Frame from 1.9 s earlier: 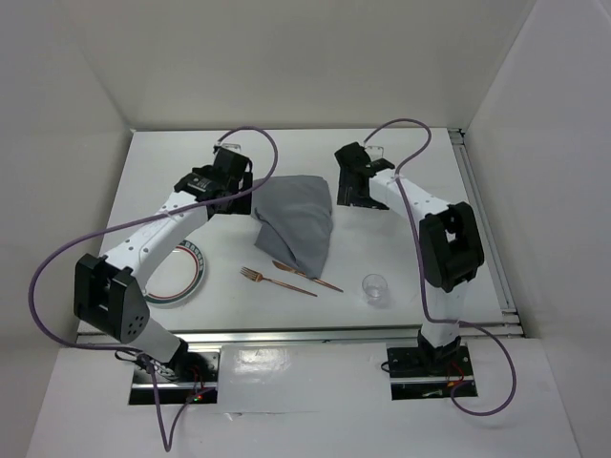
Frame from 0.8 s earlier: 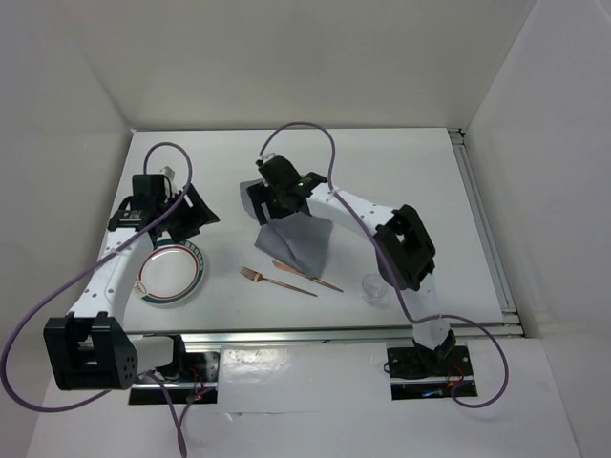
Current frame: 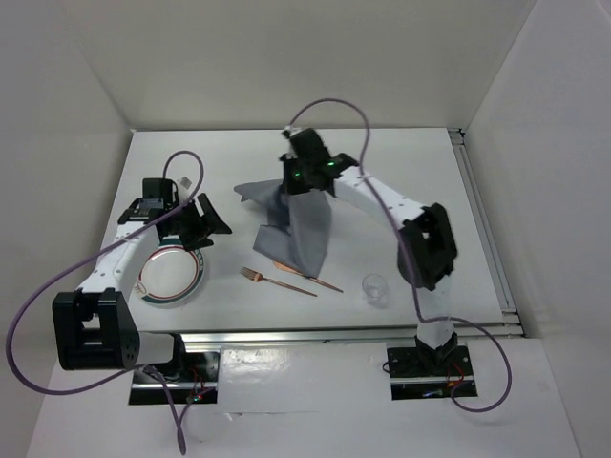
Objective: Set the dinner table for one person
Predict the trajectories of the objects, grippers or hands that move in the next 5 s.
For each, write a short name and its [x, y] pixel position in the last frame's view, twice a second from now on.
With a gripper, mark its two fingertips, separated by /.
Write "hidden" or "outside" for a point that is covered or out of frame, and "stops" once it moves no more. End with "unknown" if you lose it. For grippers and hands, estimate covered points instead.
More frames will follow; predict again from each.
grey cloth placemat: [293, 221] [317, 229] [317, 229] [317, 229] [317, 229] [316, 203] [319, 177] [317, 195] [310, 200] stops
robot's left gripper: [212, 242]/[230, 230] [234, 244]/[255, 235] [248, 249]/[270, 242] [267, 249]/[267, 249] [268, 249]/[268, 249] [262, 226]/[262, 226] [246, 164]/[246, 164] [254, 233]/[254, 233] [238, 223]/[238, 223] [231, 221]/[231, 221] [232, 221]/[232, 221]
robot's right gripper: [285, 189]/[285, 189] [360, 223]/[379, 235] [334, 200]/[359, 202] [307, 247]/[333, 238] [319, 240]/[320, 240] [356, 167]/[356, 167] [403, 153]/[412, 159] [367, 169]/[387, 179] [298, 189]/[316, 190] [305, 195]/[322, 198] [307, 202]/[312, 202]

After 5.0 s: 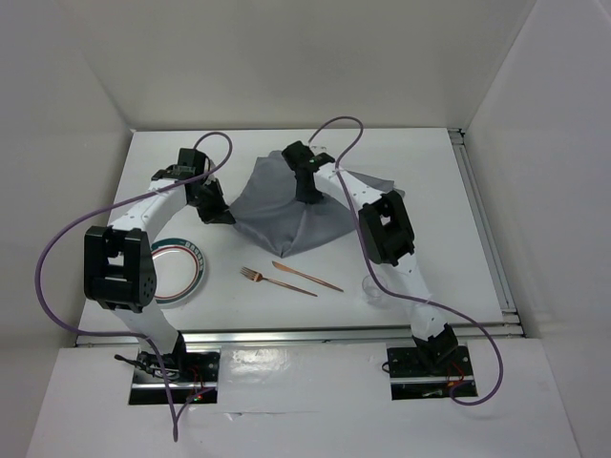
grey cloth placemat: [305, 200] [307, 194] [307, 156] [307, 169] [307, 205] [307, 205] [307, 205] [307, 205] [307, 204] [307, 200] [307, 192]
robot's left gripper: [232, 221]/[232, 221] [232, 215]/[232, 215] [233, 128]/[233, 128] [223, 182]/[225, 180] [214, 215]/[221, 211] [214, 183]/[224, 177] [224, 178]/[240, 169] [233, 181]/[248, 174] [242, 177]/[242, 177] [240, 172]/[240, 172] [243, 148]/[243, 148]
robot's right gripper: [307, 202]/[312, 202] [318, 188]/[318, 188] [369, 89]/[369, 89] [374, 183]/[377, 184] [392, 219]/[394, 221] [373, 173]/[373, 173] [355, 162]/[370, 168] [359, 156]/[374, 162] [362, 161]/[371, 165] [367, 159]/[367, 159] [378, 138]/[378, 138]

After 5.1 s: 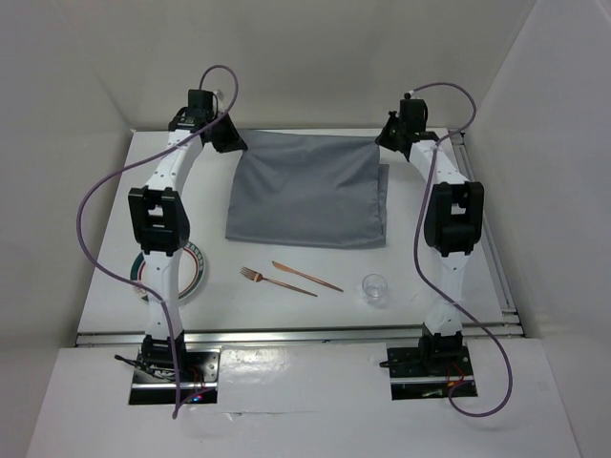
grey cloth placemat: [307, 190] [313, 194] [320, 189] [322, 195] [322, 196] [322, 196] [322, 196] [322, 189] [301, 145] stops
robot's left gripper: [246, 147]/[246, 147] [259, 156]/[259, 156] [261, 150]/[261, 150] [255, 156]/[273, 145] [237, 160]/[245, 155] [228, 228]/[251, 216] [238, 228]/[247, 222] [242, 219]/[242, 219] [216, 102]/[216, 102] [191, 107]/[191, 107] [204, 108]/[204, 108]
robot's right gripper: [379, 141]/[379, 141] [390, 148]/[390, 148] [399, 133]/[399, 133] [390, 118]/[412, 130] [398, 166]/[417, 178] [382, 236]/[398, 255] [378, 242]/[391, 261] [380, 238]/[380, 238] [397, 100]/[397, 100] [402, 98]/[402, 98] [394, 103]/[394, 103]

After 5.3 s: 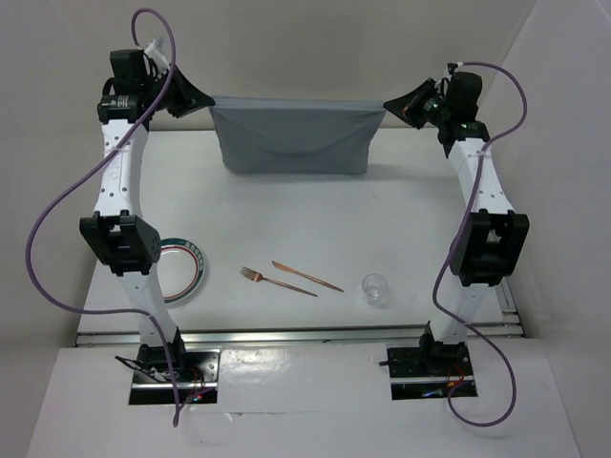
grey cloth placemat: [297, 134] [298, 161] [294, 193] [294, 193] [294, 193] [296, 199] [298, 208] stops
robot's left gripper: [210, 101]/[210, 101] [207, 184]/[219, 175] [202, 210]/[212, 204] [207, 237]/[228, 228] [217, 240]/[225, 235] [221, 240]/[221, 240] [221, 252]/[221, 252] [207, 260]/[228, 249] [200, 219]/[223, 208] [202, 216]/[226, 205] [204, 216]/[227, 206]
robot's right gripper: [388, 104]/[388, 104] [378, 180]/[387, 190] [383, 195]/[394, 204] [370, 213]/[387, 226] [363, 224]/[379, 236] [369, 239]/[369, 239] [374, 251]/[374, 251] [371, 249]/[383, 257] [377, 226]/[402, 240] [377, 268]/[395, 283] [380, 293]/[386, 298]

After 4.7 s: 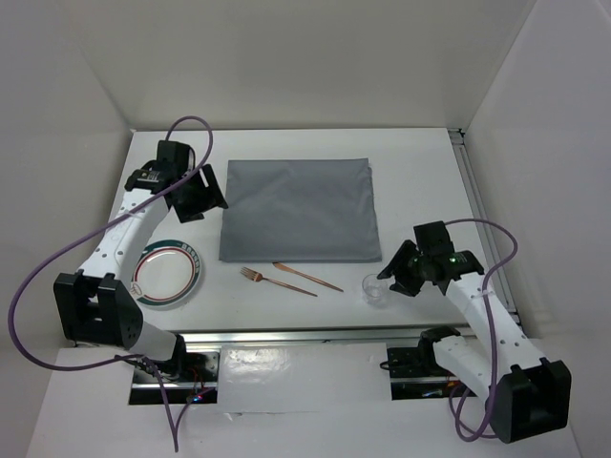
clear drinking glass: [375, 289] [375, 287] [360, 186] [346, 155] [353, 163] stops
white plate with green rim: [164, 273] [164, 273] [164, 273] [164, 273] [164, 273] [164, 273] [164, 273] [164, 273] [164, 273] [159, 272] [168, 244]
robot's left gripper: [203, 216]/[227, 206] [205, 216]/[228, 206] [206, 215]/[228, 206] [198, 219]/[222, 208] [194, 221]/[218, 210] [186, 229]/[212, 216] [162, 257]/[185, 239] [142, 220]/[165, 198] [141, 211]/[165, 190] [148, 216]/[171, 196] [155, 202]/[178, 183]
robot's right gripper: [379, 276]/[391, 287] [383, 293]/[384, 294] [372, 194]/[374, 195] [356, 161]/[357, 161] [361, 168]/[362, 169] [350, 168]/[371, 177] [346, 138]/[370, 149] [219, 251]/[240, 246] [190, 276]/[208, 273] [190, 270]/[191, 270] [189, 251]/[190, 251]

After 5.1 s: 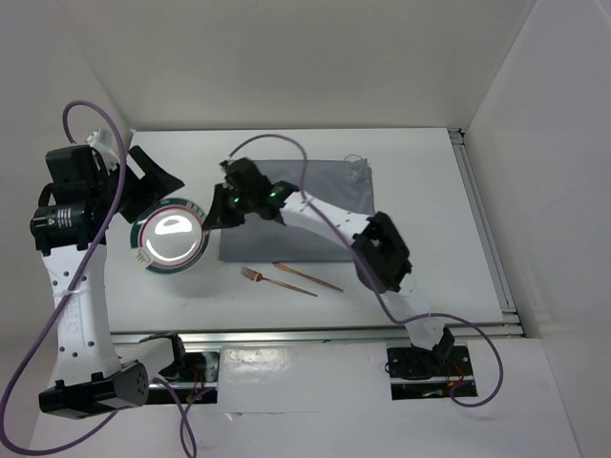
white plate with green rim: [170, 236] [280, 214] [299, 201] stops
copper fork: [277, 281] [277, 281] [277, 281] [277, 281] [277, 281] [277, 281] [277, 281] [277, 282] [279, 284] [269, 275] [260, 232]
robot's left gripper: [158, 200]/[181, 182] [165, 209]/[187, 191] [168, 212]/[190, 194] [190, 238]/[212, 223] [195, 232]/[220, 221] [244, 275]/[268, 269] [265, 291]/[282, 279] [271, 292]/[284, 281] [280, 286]/[282, 284] [267, 270]/[269, 269] [259, 215]/[261, 215]
robot's right gripper: [205, 227]/[206, 227] [308, 214]/[309, 215] [326, 205]/[326, 206] [322, 202]/[328, 209] [317, 204]/[340, 219] [333, 216]/[361, 226] [350, 221]/[379, 231] [352, 230]/[380, 239] [352, 234]/[381, 243] stops

